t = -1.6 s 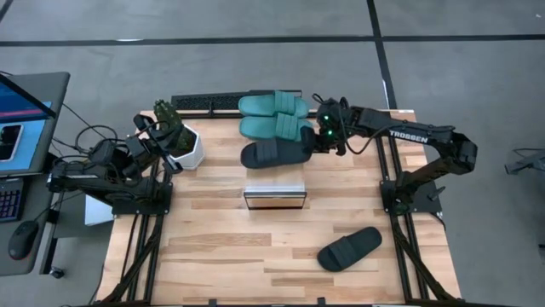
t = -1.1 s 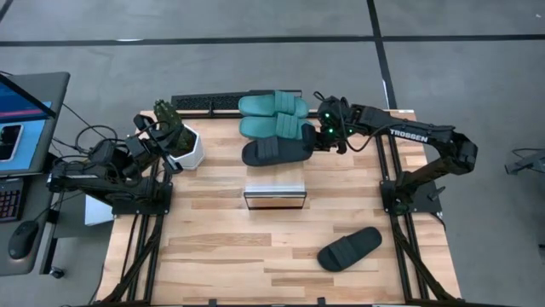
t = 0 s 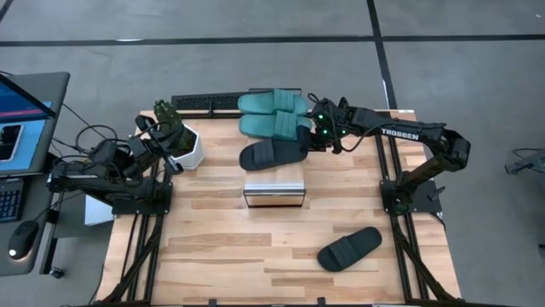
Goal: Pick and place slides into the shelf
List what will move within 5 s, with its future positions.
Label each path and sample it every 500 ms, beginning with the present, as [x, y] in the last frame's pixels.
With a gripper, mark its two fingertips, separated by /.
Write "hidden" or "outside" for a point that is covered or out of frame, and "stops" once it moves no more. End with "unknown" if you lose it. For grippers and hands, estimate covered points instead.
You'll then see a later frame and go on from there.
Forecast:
robot's left gripper: [186, 127]/[186, 127] [186, 127]/[186, 127] [186, 127]/[186, 127] [186, 128]/[186, 128] [197, 135]/[197, 135] [208, 133]/[208, 133] [234, 173]/[234, 174] [241, 172]/[241, 172] [244, 159]/[244, 159] [243, 157]/[243, 157] [240, 155]/[240, 155]
robot's right gripper: [302, 148]/[304, 149] [301, 148]/[304, 149] [298, 148]/[306, 150] [298, 147]/[307, 150] [323, 123]/[329, 124] [341, 116]/[341, 116] [356, 112]/[356, 112] [364, 106]/[364, 106] stops

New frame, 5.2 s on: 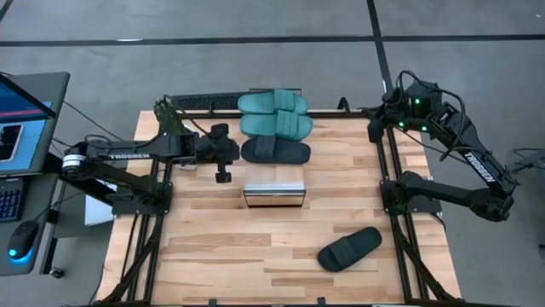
black slide sandal: [349, 249] [349, 249] [349, 249] [349, 249] [349, 249] [349, 249] [349, 249] [349, 249] [347, 248] [339, 235] [337, 207]
robot's left gripper: [239, 153]/[239, 153] [229, 143]/[229, 143] [214, 154]/[214, 154] [211, 166]/[211, 166] [210, 173]/[210, 173] [209, 176]/[209, 176] [208, 176]/[208, 176] [204, 175]/[204, 175] [204, 175]/[204, 175] [204, 177]/[204, 177] [201, 160]/[201, 160]
robot's right gripper: [361, 112]/[361, 112] [366, 160]/[366, 160] [375, 186]/[377, 184] [364, 210]/[368, 208] [358, 233]/[364, 230] [352, 252]/[359, 249] [347, 255]/[354, 251] [345, 252]/[352, 248] [337, 260]/[338, 259] [328, 240]/[328, 240] [331, 202]/[331, 202]

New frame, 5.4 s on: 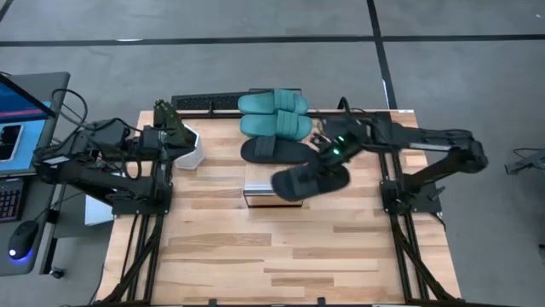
black slide sandal: [310, 181] [278, 177] [266, 179] [263, 178] stops
robot's left gripper: [196, 149]/[196, 149] [191, 149]/[191, 149] [183, 149]/[183, 149] stops
robot's right gripper: [301, 182]/[301, 182] [269, 176]/[269, 176] [255, 178]/[255, 178] [253, 176]/[253, 176] [256, 173]/[256, 173] [256, 173]/[256, 173] [257, 174]/[257, 174] [254, 170]/[254, 171] stops

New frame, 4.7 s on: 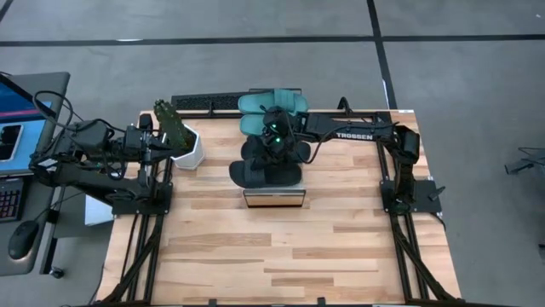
robot's left gripper: [182, 151]/[182, 151] [182, 152]/[182, 152] [182, 153]/[182, 153] [182, 153]/[182, 153] [182, 151]/[182, 151] [156, 139]/[156, 139] [175, 164]/[175, 164] [190, 169]/[190, 169] [203, 177]/[203, 177] [211, 186]/[211, 186] [212, 176]/[212, 176]
robot's right gripper: [252, 169]/[256, 170] [253, 171]/[257, 173] [258, 173]/[262, 174] [269, 163]/[273, 165] [283, 150]/[287, 149] [319, 118]/[321, 112] [345, 158]/[345, 152] [356, 175]/[354, 169] [344, 183]/[344, 178] stops

